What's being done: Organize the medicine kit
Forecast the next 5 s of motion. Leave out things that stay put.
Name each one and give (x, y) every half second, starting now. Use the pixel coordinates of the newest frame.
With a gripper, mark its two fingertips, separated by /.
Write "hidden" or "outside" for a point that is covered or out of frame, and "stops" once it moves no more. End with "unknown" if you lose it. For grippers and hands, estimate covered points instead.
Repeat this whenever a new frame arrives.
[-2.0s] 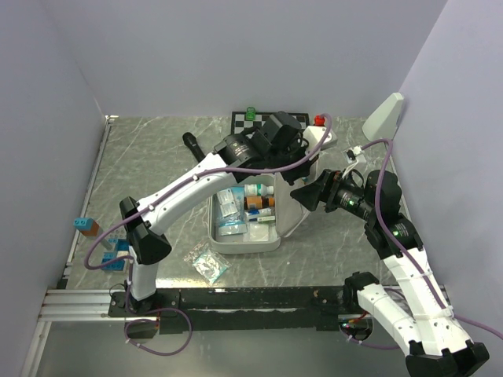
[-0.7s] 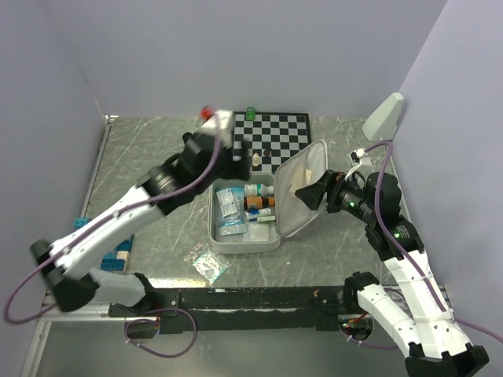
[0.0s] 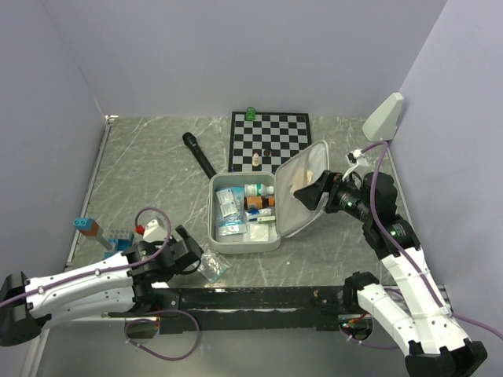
clear zip bag with teal-edged packet: (207, 263) (208, 263) (209, 260) (209, 252) (243, 205) (277, 167) (290, 167) (292, 170) (289, 177) (297, 172) (306, 167)
robot's left gripper: (177, 265)/(198, 248) (188, 261)/(210, 251) (207, 254)/(207, 254) (206, 246)/(206, 246) (249, 193)/(249, 193) (288, 142)/(288, 142) (297, 158)/(297, 158) (300, 160)/(300, 160) (295, 169)/(295, 169) (299, 154)/(299, 154) (314, 158)/(314, 158)
robot's right gripper: (295, 192)/(313, 192) (295, 194)/(313, 194) (296, 194)/(314, 194) (295, 195)/(312, 194) (292, 196)/(308, 195) (292, 197)/(306, 194) (290, 198)/(304, 194) (289, 198)/(302, 194) (290, 197)/(304, 194) (296, 196)/(312, 196) (294, 196)/(308, 195)

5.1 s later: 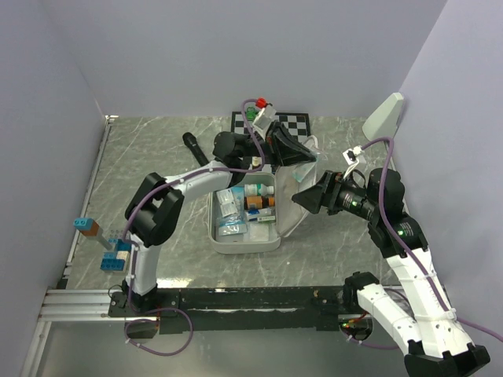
grey medicine kit case: (263, 201) (264, 201) (265, 201) (267, 202) (268, 202) (272, 204) (276, 207) (276, 212) stops
clear zip bag with teal-edged packet: (307, 167) (309, 165) (311, 166) (314, 165) (319, 164) (318, 167) (316, 172) (312, 173) (311, 176) (315, 183) (306, 195)
packet of adhesive bandages: (292, 183) (293, 185) (293, 186) (294, 187) (295, 186) (298, 188) (303, 191) (319, 204) stops
robot's left gripper: (315, 158)/(315, 158) (318, 162)/(318, 162) (319, 161)/(319, 161) (325, 154)/(325, 154) (330, 156)/(330, 156) (327, 165)/(327, 165) (325, 167)/(325, 167) (322, 165)/(322, 165) (320, 166)/(319, 169) (307, 156)/(303, 165) (293, 181)/(287, 182)
robot's right gripper: (294, 196)/(308, 195) (292, 195)/(305, 194) (304, 190)/(315, 191) (312, 190)/(318, 191) (309, 192)/(315, 193) (307, 186)/(324, 190) (318, 172)/(331, 175) (319, 170)/(325, 172) (321, 172)/(321, 172) (324, 179)/(324, 179) (311, 194)/(311, 194)

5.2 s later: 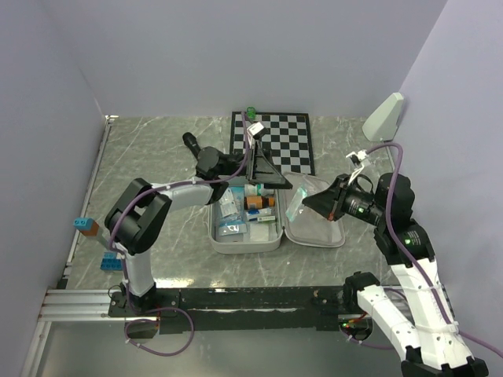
clear zip bag with teal-edged packet: (301, 200) (289, 210) (286, 211) (282, 210) (278, 209) (280, 208) (281, 207) (268, 198) (251, 183) (244, 184) (241, 185)
robot's left gripper: (292, 187)/(286, 182) (290, 192)/(285, 184) (289, 196)/(280, 194) (283, 200)/(281, 199) (271, 199)/(271, 199) (279, 200)/(271, 200) (289, 206)/(287, 205) (280, 192)/(280, 192) (254, 177)/(254, 177) (252, 180)/(252, 180) (249, 179)/(249, 179)
robot's right gripper: (303, 199)/(303, 199) (294, 207)/(294, 207) (293, 209)/(293, 209) (293, 208)/(293, 208) (293, 207)/(293, 207) (293, 207)/(293, 207) (292, 206)/(292, 206) (292, 206)/(298, 199) (307, 208)/(325, 217) (346, 216)/(354, 226) (346, 230)/(354, 239)

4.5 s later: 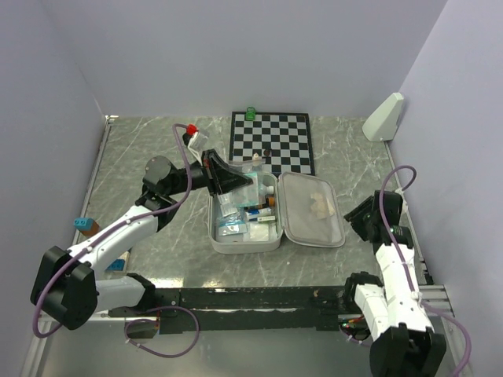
grey medicine kit case: (276, 212) (276, 212) (276, 212) (275, 210) (270, 206) (262, 203) (255, 200) (248, 197) (242, 194) stops
clear zip bag with teal-edged packet: (244, 184) (241, 185) (240, 186) (241, 187) (244, 188) (246, 189) (247, 191) (249, 179) (250, 165) (261, 159) (271, 155)
packet of adhesive bandages: (321, 205) (321, 205) (321, 205) (322, 201) (323, 192) (319, 176) (312, 158) (296, 150) (278, 144) hidden hidden
robot's left gripper: (252, 180)/(252, 180) (249, 179)/(249, 179) (249, 181)/(249, 181) (250, 181)/(250, 181) (251, 182)/(251, 182) (255, 185)/(255, 185) (257, 186)/(257, 186) (259, 172)/(259, 172) (255, 159)/(255, 159) (266, 140)/(266, 140) (276, 156)/(276, 156)
robot's right gripper: (346, 216)/(354, 226) (346, 230)/(354, 239) (341, 231)/(345, 237) (341, 228)/(341, 228) (343, 218)/(343, 218) (334, 196)/(334, 196) (318, 182)/(318, 182) (292, 178)/(292, 178) (285, 180)/(285, 180) (280, 180)/(280, 180) (278, 180)/(278, 180)

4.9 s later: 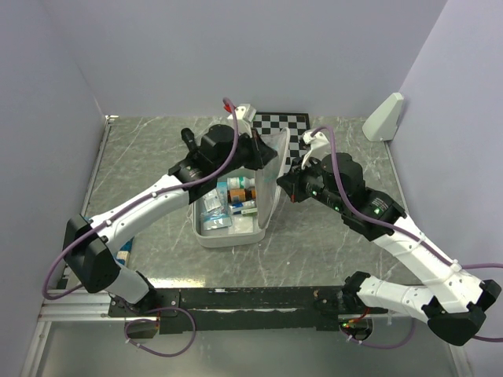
grey medicine kit case: (241, 195) (243, 195) (245, 196) (251, 199) (258, 204) (259, 204) (259, 204) (259, 204) (260, 203) (262, 201) (259, 198)
clear zip bag with teal-edged packet: (271, 155) hidden hidden hidden (288, 203) (288, 203) (288, 203) (288, 203) (289, 200) (289, 194) (284, 190)
robot's left gripper: (276, 153)/(276, 153) (282, 159)/(282, 159) (280, 160)/(289, 161) (257, 158)/(283, 162) (234, 178)/(258, 180) (245, 211)/(267, 215) (237, 222)/(263, 225) (217, 219)/(240, 216) stops
robot's right gripper: (278, 180)/(278, 180) (276, 180)/(276, 180) (277, 182)/(277, 182) (276, 188)/(276, 188) (290, 213)/(306, 213) (293, 215)/(312, 223) (294, 228)/(308, 240) (292, 226)/(301, 242) (296, 217)/(306, 232) (294, 207)/(310, 214) (291, 198)/(306, 200)

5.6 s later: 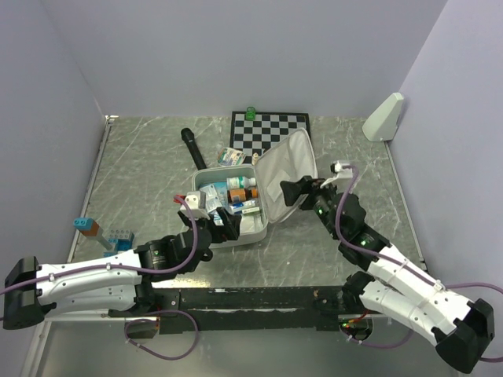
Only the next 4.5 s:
grey medicine kit case: (255, 193) (246, 193) (252, 196) (259, 200) (278, 207) (291, 212) stops
clear zip bag with teal-edged packet: (278, 185) (271, 185) (275, 192) (283, 199) (304, 207) (319, 212) (316, 211) stops
packet of adhesive bandages: (230, 157) (230, 157) (230, 157) (230, 157) (231, 158) (231, 159) (231, 159) (231, 159) (230, 159) (219, 163)
robot's left gripper: (214, 215)/(239, 215) (214, 211)/(240, 211) (196, 203)/(222, 199) (187, 194)/(213, 186) (189, 188)/(214, 180) (194, 177)/(218, 166) (198, 166)/(216, 155) (211, 154)/(226, 147) (217, 157)/(218, 157) (213, 156)/(213, 156)
robot's right gripper: (283, 181)/(304, 180) (280, 164)/(292, 165) (286, 180)/(296, 179) (304, 195)/(315, 193) (329, 201)/(342, 200) (349, 200)/(362, 199) (347, 198)/(360, 197) (339, 195)/(352, 194) stops

